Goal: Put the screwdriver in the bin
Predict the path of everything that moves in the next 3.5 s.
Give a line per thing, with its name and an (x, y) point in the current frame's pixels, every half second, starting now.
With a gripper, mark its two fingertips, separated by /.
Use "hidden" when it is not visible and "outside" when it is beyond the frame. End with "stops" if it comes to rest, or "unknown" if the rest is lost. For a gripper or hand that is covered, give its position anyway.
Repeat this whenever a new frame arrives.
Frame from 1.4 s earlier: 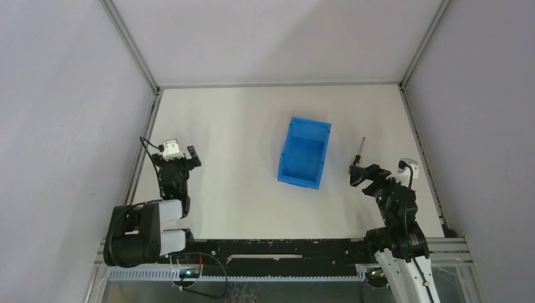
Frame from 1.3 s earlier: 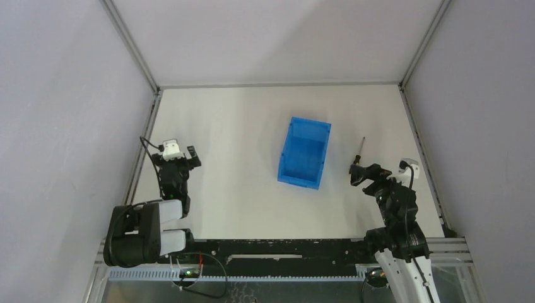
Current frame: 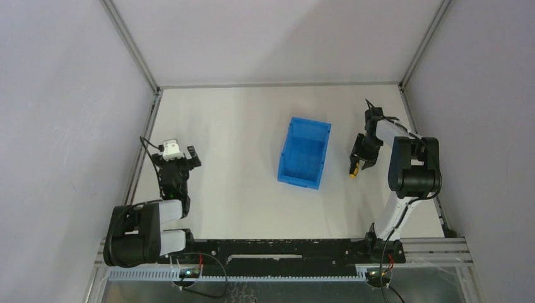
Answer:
black and yellow screwdriver: (357, 159) (343, 153) (325, 144) (308, 140) (307, 154) (307, 161) stops
right gripper: (352, 164)/(364, 167) (340, 157)/(347, 158) (322, 147)/(329, 147) (306, 143)/(313, 142) (300, 154)/(314, 152) (298, 143)/(316, 142) (314, 145)/(331, 147) (337, 172)/(352, 178)

